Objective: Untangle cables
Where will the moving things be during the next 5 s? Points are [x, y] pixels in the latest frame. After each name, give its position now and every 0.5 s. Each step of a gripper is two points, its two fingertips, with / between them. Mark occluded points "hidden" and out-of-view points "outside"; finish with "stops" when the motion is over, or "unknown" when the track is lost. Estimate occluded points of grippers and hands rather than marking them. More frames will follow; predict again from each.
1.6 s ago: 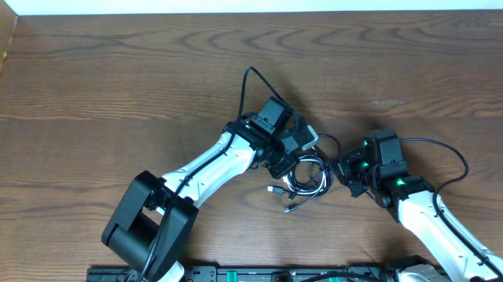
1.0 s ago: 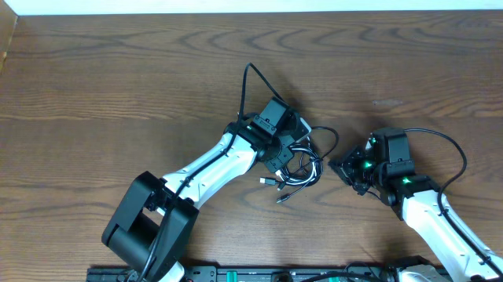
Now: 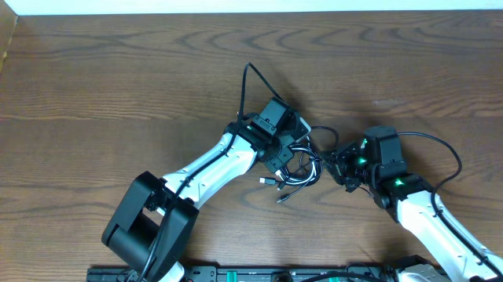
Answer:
robot's right gripper: [321, 154]/[324, 161] [318, 154]/[320, 161] [313, 153]/[316, 163] [313, 159]/[315, 166] [311, 159]/[313, 170] [315, 159]/[316, 167] [315, 165]/[316, 172] [317, 161]/[318, 168] [313, 161]/[314, 170] stops

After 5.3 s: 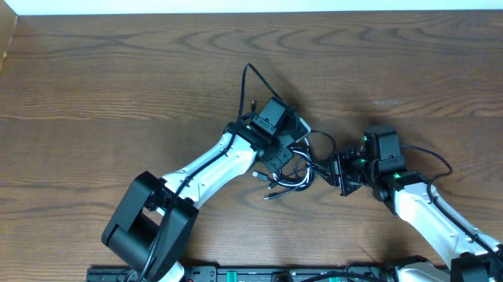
black cable: [297, 163] [297, 163] [296, 163] [295, 163] [295, 165] [298, 166] [301, 172] [294, 172] [284, 171] [278, 171] [277, 172]
white cable: [293, 168] [293, 168] [292, 168] [291, 168] [291, 169] [294, 170] [296, 174] [291, 173] [277, 170] [270, 163] [270, 159]
robot's left gripper: [281, 152]/[282, 153] [281, 152]/[282, 153] [281, 152]/[282, 153] [281, 151]/[281, 153] [282, 152]/[283, 153] [282, 151]/[283, 153] [273, 147]/[288, 162] [263, 172]/[277, 177] [267, 166]/[273, 169] [277, 148]/[288, 155] [251, 159]/[264, 162]
robot's right gripper: [315, 164]/[315, 168] [316, 162]/[317, 168] [315, 164]/[315, 167] [315, 165]/[315, 165] [317, 177]/[317, 177] [323, 187]/[325, 190] [319, 165]/[336, 173] [315, 165]/[323, 166] [279, 182]/[285, 183] [272, 183]/[278, 183] [282, 179]/[291, 178]

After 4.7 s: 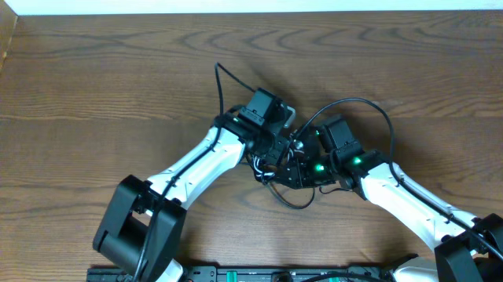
white cable: [270, 159] [270, 160] [270, 161] [270, 161] [271, 166] [271, 167] stops
robot's left gripper: [270, 144]/[286, 153] [241, 163]/[254, 163] [248, 164]/[261, 162] [251, 173]/[255, 172] [252, 164]/[258, 164] [248, 160]/[257, 160] [244, 162]/[253, 162] [247, 165]/[256, 165] [252, 165]/[257, 165] [254, 166]/[255, 166] [248, 170]/[250, 170]
robot's right gripper: [277, 179]/[284, 179] [278, 180]/[287, 178] [272, 173]/[280, 170] [279, 168]/[284, 165] [277, 169]/[289, 166] [278, 166]/[295, 167] [279, 171]/[280, 171] stops

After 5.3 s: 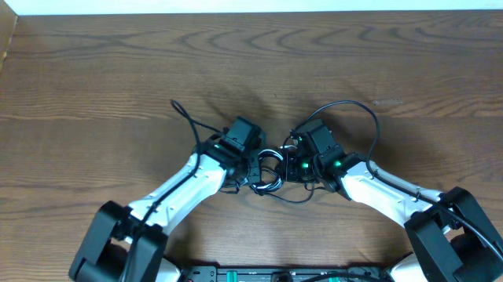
black cable: [273, 172] [275, 171] [281, 167] [287, 163] [291, 160] [295, 162] [297, 166] stops
white cable: [268, 169] [269, 168] [276, 164] [283, 160] [289, 157] [290, 157] [289, 159] [289, 160] stops
robot's left gripper: [248, 176]/[250, 176] [266, 183]/[267, 183] [272, 183]/[273, 183] [278, 183]/[279, 183] [291, 177]/[292, 176] [272, 172]/[287, 170] [274, 165]/[285, 163] [276, 158]/[283, 157] [277, 159]/[286, 158] [281, 163]/[283, 163] [289, 176]/[292, 176]
robot's right gripper: [277, 169]/[278, 169] [278, 168]/[279, 169] [284, 169]/[284, 169] [293, 163]/[293, 163] [296, 160]/[297, 161] [297, 161]/[298, 161] [292, 158]/[307, 164] [302, 163]/[302, 163] stops

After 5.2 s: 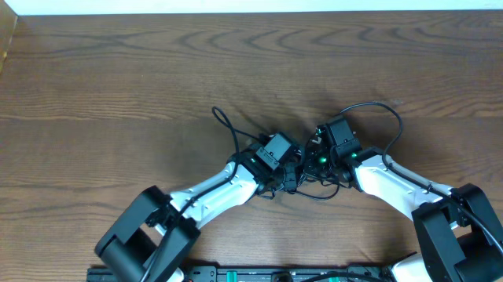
black cable: [296, 168] [296, 167] [296, 167] [296, 167] [296, 167] [303, 172] [306, 174] stops
white cable: [288, 164] [289, 163] [289, 163] [289, 163] [290, 163] [298, 166] [302, 168] stops
robot's left gripper: [281, 180]/[295, 179] [269, 193]/[282, 191] [281, 182]/[288, 183] [280, 182]/[286, 183] [283, 183]/[285, 183] [282, 175]/[283, 175] [285, 179]/[286, 179] [273, 189]/[282, 191] [282, 184]/[292, 188] stops
robot's right gripper: [300, 167]/[300, 167] [301, 165]/[301, 165] [301, 164]/[301, 164] [301, 164]/[301, 164] [302, 164]/[302, 164] [307, 162]/[307, 162] [313, 165]/[313, 165] stops

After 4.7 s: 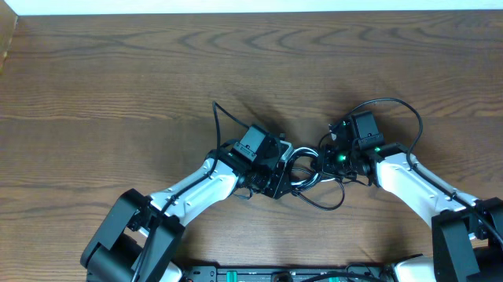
black cable: [307, 174] [307, 174] [307, 174] [307, 174] [307, 174] [308, 175] [308, 177] [309, 178] [312, 181] [313, 186] [313, 186]
white cable: [303, 168] [303, 168] [303, 168] [303, 168] [303, 168] [303, 170] [304, 172] [305, 172] [308, 176] [308, 181] [308, 181]
robot's left gripper: [282, 186]/[290, 190] [284, 185]/[291, 188] [285, 184]/[292, 188] [291, 191]/[292, 191] [296, 189]/[297, 190] [284, 187]/[287, 188] [290, 192]/[298, 197] [294, 193]/[295, 193] [305, 189]/[305, 190] [274, 182]/[281, 184] [248, 167]/[262, 167]
robot's right gripper: [313, 165]/[313, 165] [313, 165]/[313, 165] [313, 165]/[313, 165] [313, 165]/[313, 165] [314, 166]/[314, 166] [313, 167]/[315, 168] [314, 171]/[316, 171] [316, 170]/[316, 171] [320, 177]/[320, 177] [316, 184]/[337, 190] [304, 196]/[317, 195]

